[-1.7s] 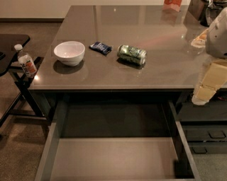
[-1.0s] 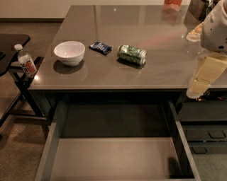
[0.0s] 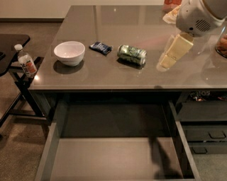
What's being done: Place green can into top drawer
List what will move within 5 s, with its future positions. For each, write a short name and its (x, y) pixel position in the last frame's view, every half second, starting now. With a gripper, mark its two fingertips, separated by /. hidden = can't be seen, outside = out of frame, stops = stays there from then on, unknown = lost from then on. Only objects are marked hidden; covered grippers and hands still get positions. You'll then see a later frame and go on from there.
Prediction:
robot gripper: (161, 68)/(165, 18) (160, 68)/(165, 18) (155, 65)/(163, 18) (148, 63)/(158, 19) (141, 63)/(152, 25) (136, 64)/(147, 30) (132, 63)/(142, 33) (129, 65)/(140, 37) (128, 63)/(137, 42) (129, 60)/(134, 46) (129, 59)/(134, 47)

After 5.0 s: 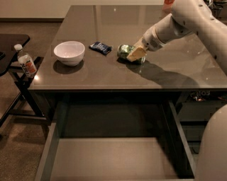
green can: (132, 54) (136, 56) (142, 59) (148, 65) (154, 79) (151, 92) (149, 105) (144, 115) (137, 123) (132, 129) (130, 132)
robot gripper: (129, 59)/(134, 47) (133, 61)/(138, 49) (140, 64)/(144, 50) (146, 72)/(151, 55) (151, 88)/(157, 69) (149, 100)/(155, 82) (146, 113)/(152, 95) (141, 124)/(148, 106) (135, 132)/(141, 116) (130, 137)/(135, 122) (127, 140)/(132, 125)

